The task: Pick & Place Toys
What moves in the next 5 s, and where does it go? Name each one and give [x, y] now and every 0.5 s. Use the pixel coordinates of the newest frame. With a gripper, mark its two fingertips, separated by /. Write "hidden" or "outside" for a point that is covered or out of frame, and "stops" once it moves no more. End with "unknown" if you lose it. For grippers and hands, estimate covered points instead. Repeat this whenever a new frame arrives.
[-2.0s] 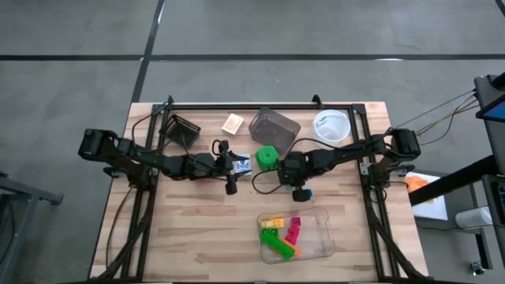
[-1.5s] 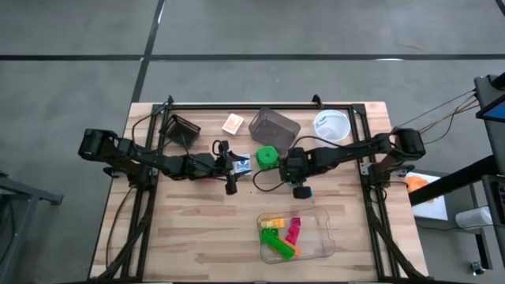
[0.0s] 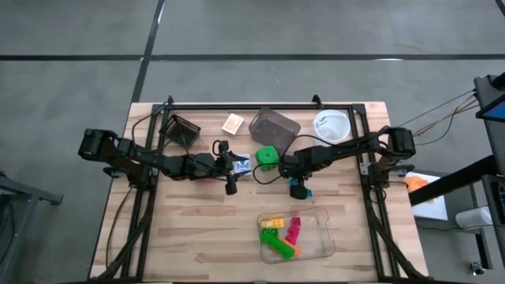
small blue building block: [293, 181] [292, 181] [291, 181] [287, 182] [288, 199] [293, 220] [291, 222] [288, 220] stops
robot's right gripper: [293, 188]/[295, 173] [293, 185]/[294, 178] [293, 183]/[294, 178] [291, 182]/[292, 176] [286, 202]/[284, 195] [297, 225]/[295, 216] [298, 229]/[295, 215] [306, 197]/[305, 183] [311, 193]/[309, 180] [311, 199]/[308, 187] [309, 200]/[307, 188]

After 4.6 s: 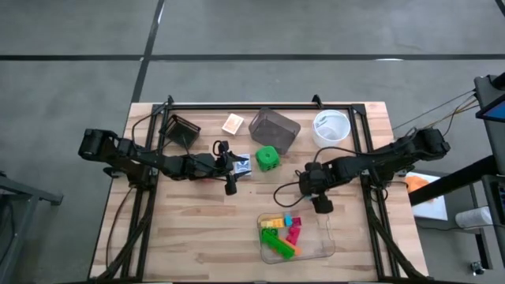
small blue building block: [308, 193] [308, 193] [306, 192] hidden hidden hidden [308, 192] [308, 192] hidden [297, 204] [296, 210]
robot's right gripper: [310, 200]/[308, 187] [309, 199]/[306, 187] [303, 196]/[301, 184] [298, 187]/[297, 174] [297, 178]/[298, 165] [301, 194]/[300, 182] [308, 198]/[307, 186] [309, 197]/[307, 187] [306, 191]/[305, 185] [293, 195]/[291, 189] [297, 225]/[294, 219]

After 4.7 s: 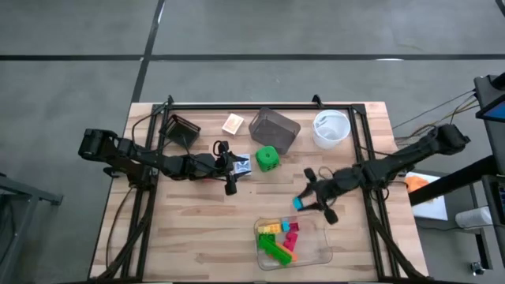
small blue building block: [297, 204] [296, 215] [294, 226] [291, 234] [287, 232] [282, 233] stops
robot's left gripper: [249, 160]/[251, 171] [249, 160]/[251, 171] [248, 160]/[251, 171] [248, 160]/[251, 171] [249, 160]/[251, 171] [249, 160]/[251, 171] [249, 161]/[251, 172] [248, 158]/[251, 168] [242, 155]/[248, 166] [251, 142]/[260, 161] [266, 144]/[272, 163]
robot's right gripper: [297, 208]/[294, 202] [293, 229]/[291, 222] [289, 238]/[284, 223] [295, 238]/[291, 221] [300, 235]/[296, 219] [298, 235]/[293, 219] [285, 240]/[279, 222] [313, 205]/[309, 187] [316, 201]/[313, 184] [314, 203]/[311, 186] [312, 204]/[309, 187]

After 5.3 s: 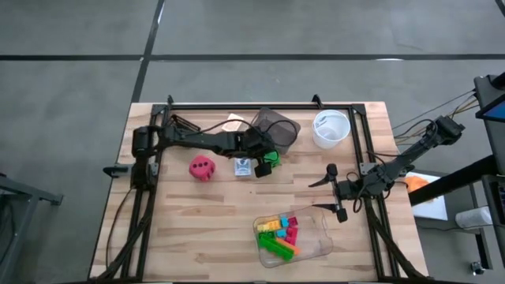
large green die: [267, 159] [267, 159] [267, 159] [267, 160] [267, 160] [267, 147] [267, 133] [276, 131] [282, 133] stops
robot's left gripper: [266, 142]/[271, 161] [267, 149]/[271, 168] [267, 152]/[269, 165] [268, 159]/[268, 159] [269, 154]/[269, 154] [272, 138]/[272, 138] [266, 116]/[266, 116] [261, 115]/[261, 115] [259, 123]/[259, 123] [228, 143]/[232, 154] [209, 150]/[220, 162]

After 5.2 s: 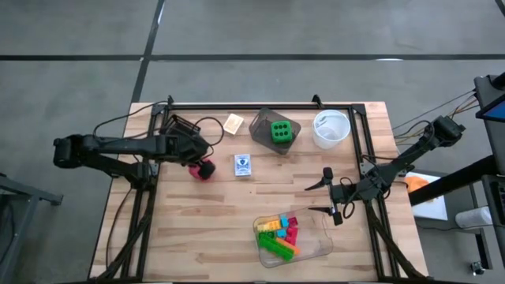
large pink die: [202, 168] [202, 168] [202, 169] [201, 170] [202, 170] [206, 167] [212, 162] [218, 157] [234, 143] [256, 121] [261, 121]
robot's left gripper: [202, 154]/[214, 166] [200, 152]/[211, 164] [206, 157]/[210, 174] [198, 154]/[200, 174] [202, 157]/[202, 177] [205, 161]/[205, 177] [208, 167]/[209, 172] [215, 158]/[215, 158] [230, 141]/[230, 141] [250, 121]/[250, 121] [261, 119]/[261, 119]

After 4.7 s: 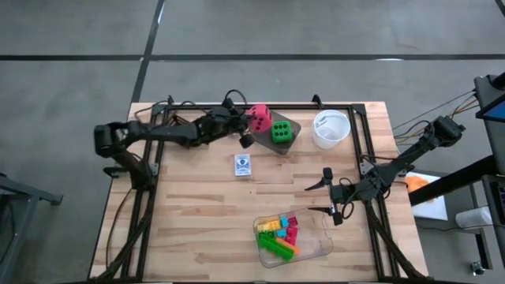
large pink die: [258, 118] [263, 123] [266, 126] stops
blue and white playing card box: [242, 165] [242, 165] [242, 165] [242, 165] [242, 165] [242, 165] [241, 164] [235, 161] [231, 158] [227, 158] [220, 159]
robot's left gripper: [255, 117]/[255, 117] [261, 122]/[261, 122] [258, 125]/[258, 125] [254, 139]/[254, 139] [240, 150]/[247, 159] [237, 153]/[248, 163] [233, 157]/[247, 167] [221, 148]/[234, 161] [229, 151]/[245, 159] [223, 152]/[239, 159] [216, 152]/[231, 161]

